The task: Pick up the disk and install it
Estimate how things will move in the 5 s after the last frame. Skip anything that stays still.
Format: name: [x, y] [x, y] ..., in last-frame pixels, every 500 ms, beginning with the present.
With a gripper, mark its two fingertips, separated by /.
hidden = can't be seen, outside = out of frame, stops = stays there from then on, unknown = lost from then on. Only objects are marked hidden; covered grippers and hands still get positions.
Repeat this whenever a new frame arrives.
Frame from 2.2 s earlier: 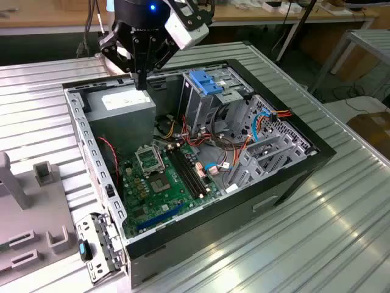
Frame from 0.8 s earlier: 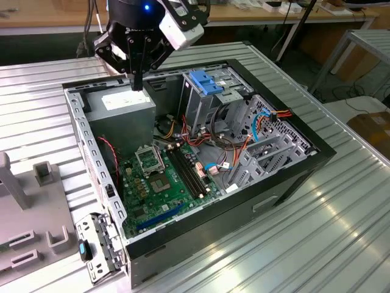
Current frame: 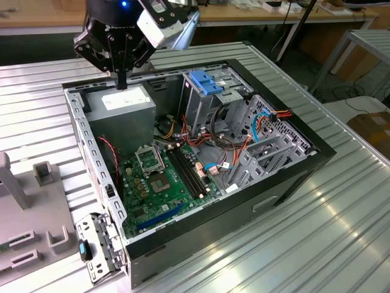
gripper: [124, 87]/[124, 88] [114, 88]/[114, 88] [104, 90]/[103, 90] [88, 92]/[87, 92] [78, 94]/[77, 94] [70, 95]/[69, 95] [62, 96]/[62, 96] [51, 98]/[51, 98] [37, 100]/[36, 100] [25, 100]/[25, 100] [10, 102]/[9, 102]

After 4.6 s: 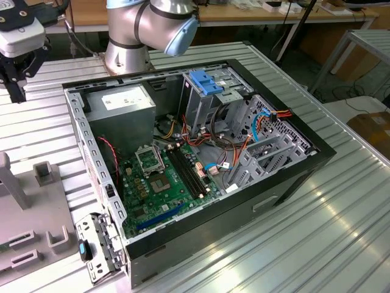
gripper: [23, 100]/[22, 101] [5, 102]/[4, 102] outside outside outside outside outside outside stops

